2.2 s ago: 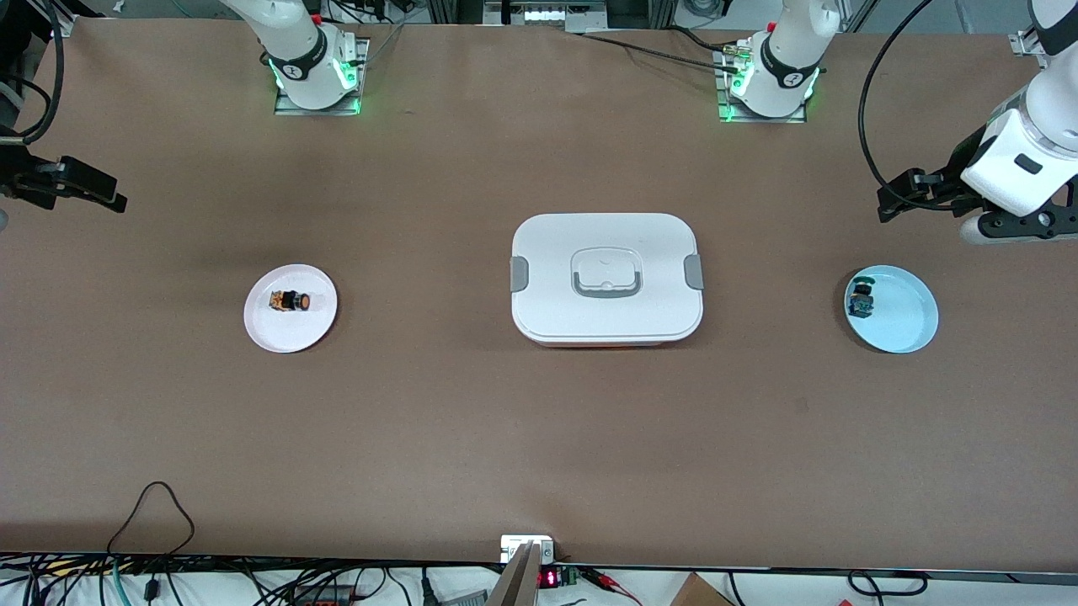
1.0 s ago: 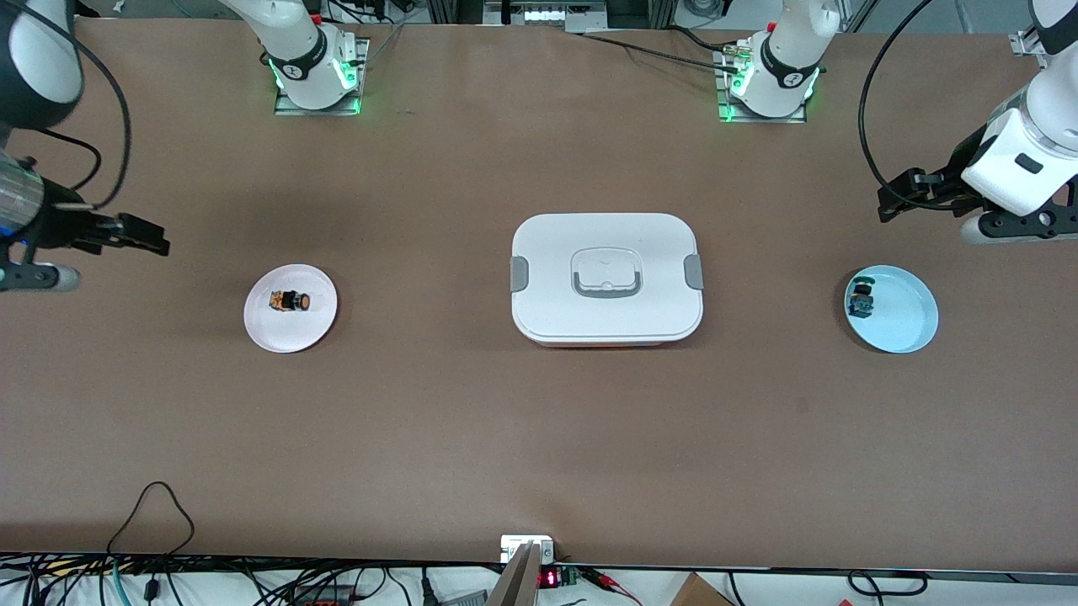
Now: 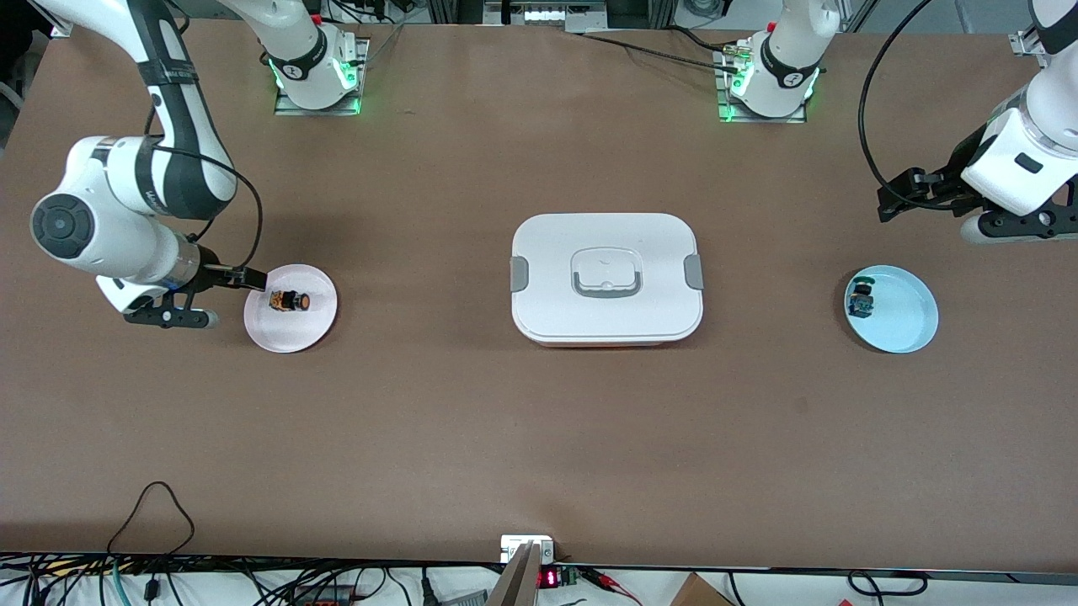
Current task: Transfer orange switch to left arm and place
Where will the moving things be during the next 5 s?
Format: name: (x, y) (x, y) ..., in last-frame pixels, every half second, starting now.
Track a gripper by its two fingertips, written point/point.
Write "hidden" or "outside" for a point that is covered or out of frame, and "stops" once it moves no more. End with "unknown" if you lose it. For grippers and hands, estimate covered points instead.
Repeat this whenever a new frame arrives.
orange and black switch: (290, 301) (290, 301) (290, 301) (290, 301) (290, 301) (290, 301) (287, 300) (275, 295) (258, 285) (298, 261) (401, 227)
robot's left gripper: (883, 216)/(950, 211) (883, 216)/(950, 211) (882, 215)/(950, 211) (884, 216)/(951, 211) (883, 215)/(951, 211) (882, 215)/(950, 211) (880, 215)/(948, 211) (877, 214)/(945, 211) (858, 213)/(922, 212) (783, 179)/(831, 185) (722, 159)/(742, 175)
robot's right gripper: (213, 282)/(260, 286) (237, 284)/(282, 287) (255, 291)/(299, 293) (264, 294)/(307, 295) (273, 297)/(314, 298) (271, 300)/(312, 299) (278, 302)/(309, 301) (261, 299)/(295, 296) (232, 296)/(271, 288) (293, 276)/(329, 249) (403, 257)/(414, 204)

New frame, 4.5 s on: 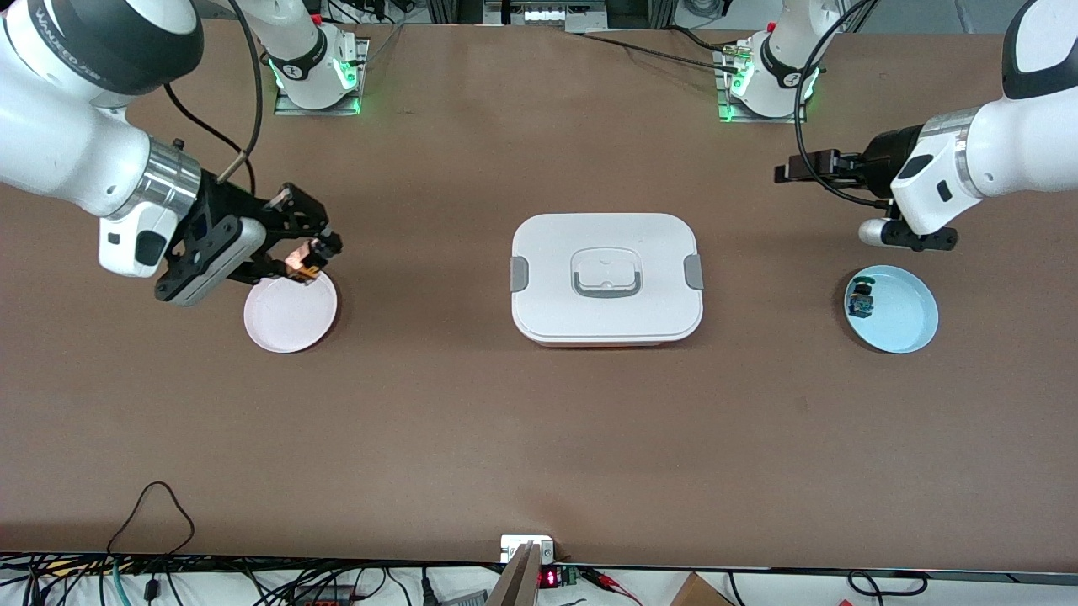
orange and black switch: (308, 258) (411, 224) (482, 191) (514, 180) (530, 176) (536, 175) (540, 175) (554, 190) (623, 232) hidden hidden
robot's left gripper: (775, 174)/(821, 182) (717, 166)/(734, 181) (624, 210)/(630, 218) (563, 191)/(574, 202) (536, 185)/(549, 197) (521, 182)/(528, 191) (521, 181)/(528, 190) (530, 187)/(537, 197) (600, 237)/(618, 249) (736, 263)/(754, 280) (873, 284)/(884, 304)
robot's right gripper: (305, 275)/(339, 244) (414, 253)/(423, 199) (503, 212)/(500, 153) (528, 211)/(523, 154) (540, 207)/(536, 151) (549, 207)/(546, 150) (550, 208)/(546, 148) (476, 246)/(474, 169) (368, 281)/(369, 209) (348, 271)/(359, 215) (280, 255)/(319, 233)

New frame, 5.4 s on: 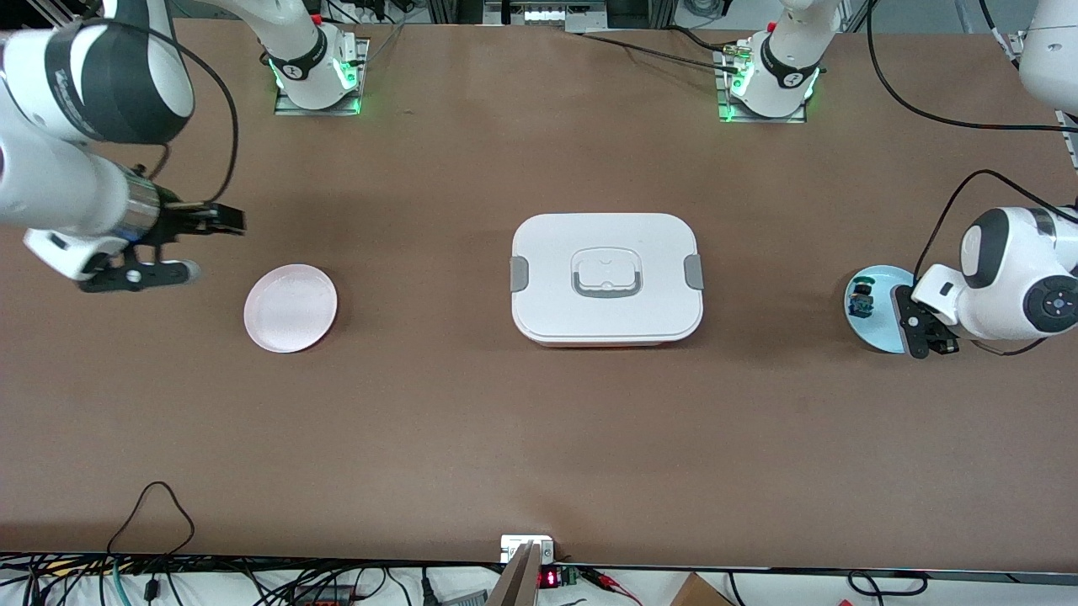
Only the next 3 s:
robot's left gripper: (910, 307)/(915, 327) (899, 301)/(903, 320) (896, 297)/(899, 328) (923, 264)/(932, 312) (910, 222)/(948, 262) (891, 223)/(952, 245) (925, 225)/(997, 225)
robot's right gripper: (174, 236)/(234, 230) (63, 235)/(128, 239) (73, 247)/(136, 251) (60, 238)/(125, 242) (58, 233)/(123, 237) stops

